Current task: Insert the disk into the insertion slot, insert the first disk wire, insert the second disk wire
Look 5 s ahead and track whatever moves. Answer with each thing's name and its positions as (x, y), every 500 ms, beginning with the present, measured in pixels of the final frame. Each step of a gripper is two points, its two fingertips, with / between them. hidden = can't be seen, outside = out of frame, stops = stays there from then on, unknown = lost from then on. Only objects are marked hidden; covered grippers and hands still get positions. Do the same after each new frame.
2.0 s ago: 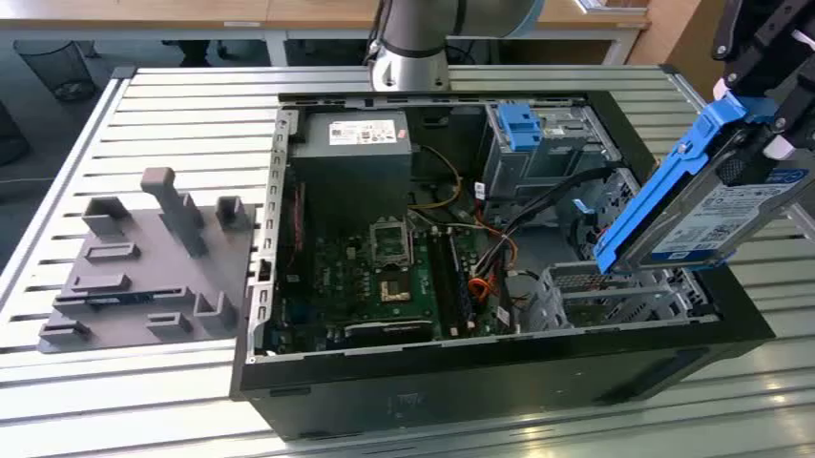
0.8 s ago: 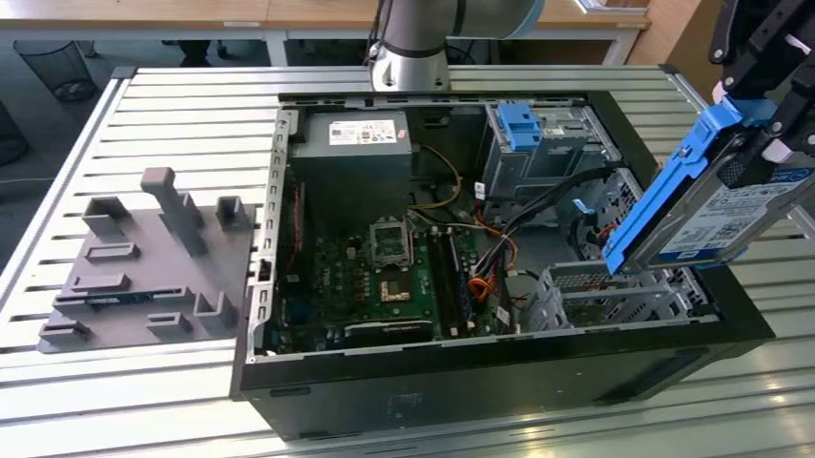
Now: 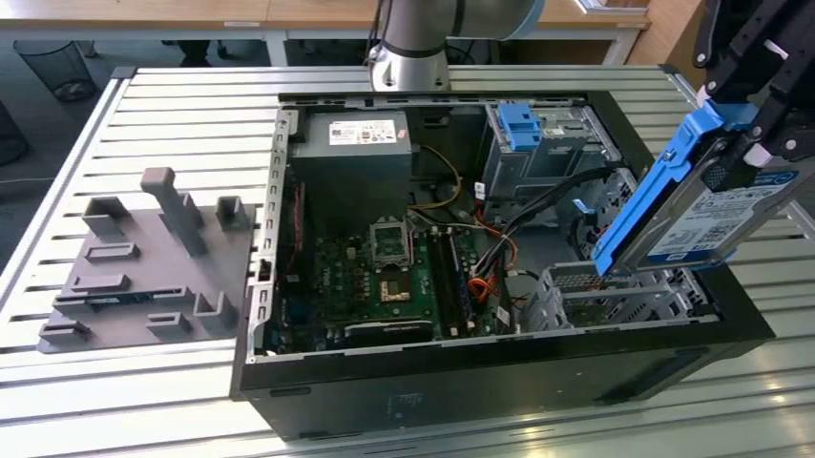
hard disk in blue caddy: (705, 195) (698, 196) (693, 198) (691, 199) (690, 200) (688, 202) (687, 203) (686, 204) (684, 206) stops
gripper: (696, 149)/(719, 179) (688, 152)/(711, 181) (680, 154)/(702, 184) (678, 156)/(700, 186) (677, 157)/(699, 187) (676, 159)/(697, 188) (675, 160)/(696, 190) (674, 162)/(695, 191) (672, 164)/(693, 193) stops

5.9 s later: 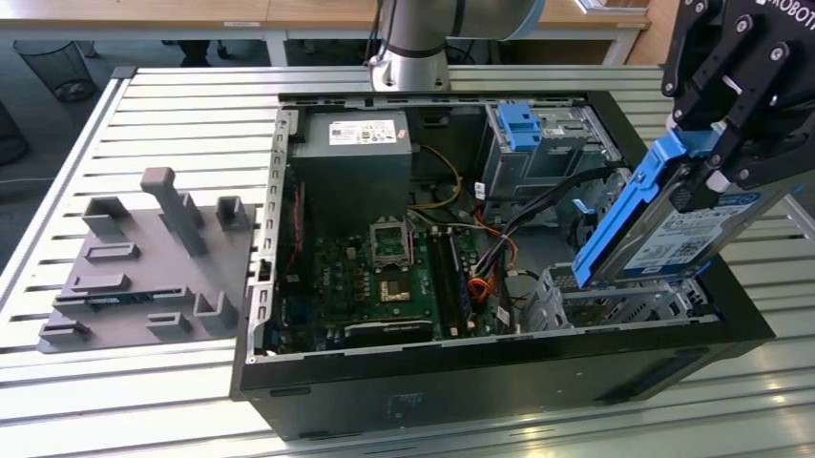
hard disk in blue caddy: (678, 212) (677, 213) (676, 214) (675, 215) (674, 217) (673, 218) (672, 219) (671, 220) (669, 220) (665, 219) (661, 219)
gripper: (666, 172)/(686, 201) (665, 173)/(685, 203) (664, 175)/(684, 204) (663, 176)/(683, 205) (662, 178)/(681, 207) (661, 179)/(680, 208) (660, 180)/(679, 209) (659, 181)/(678, 211) (658, 183)/(677, 212) (655, 183)/(673, 212) (650, 182)/(668, 211)

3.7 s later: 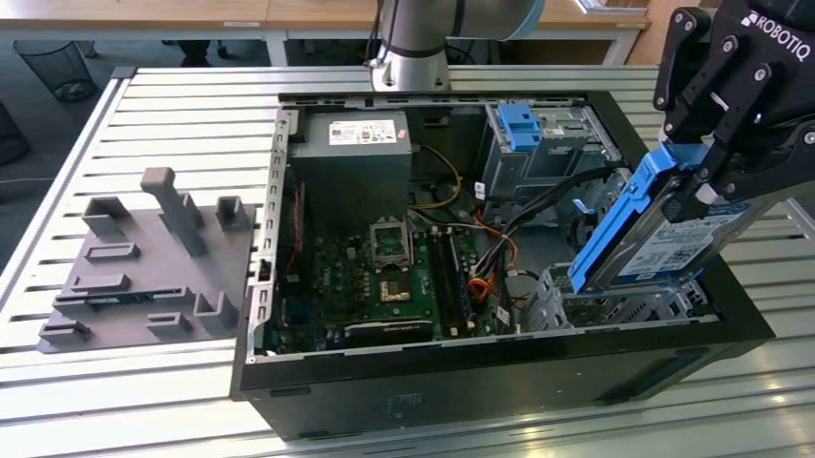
hard disk in blue caddy: (671, 220) (667, 220) (663, 219) (660, 219) (656, 218) (652, 218) (649, 219) (645, 221) (641, 225) (639, 228) (637, 230)
gripper: (659, 182)/(678, 211) (657, 183)/(675, 212) (653, 182)/(671, 211) (649, 182)/(666, 210) (645, 182)/(662, 210) (642, 181)/(658, 209) (639, 182)/(655, 209) (636, 185)/(653, 212) (634, 188)/(649, 216) (631, 191)/(647, 219) (630, 194)/(645, 221)

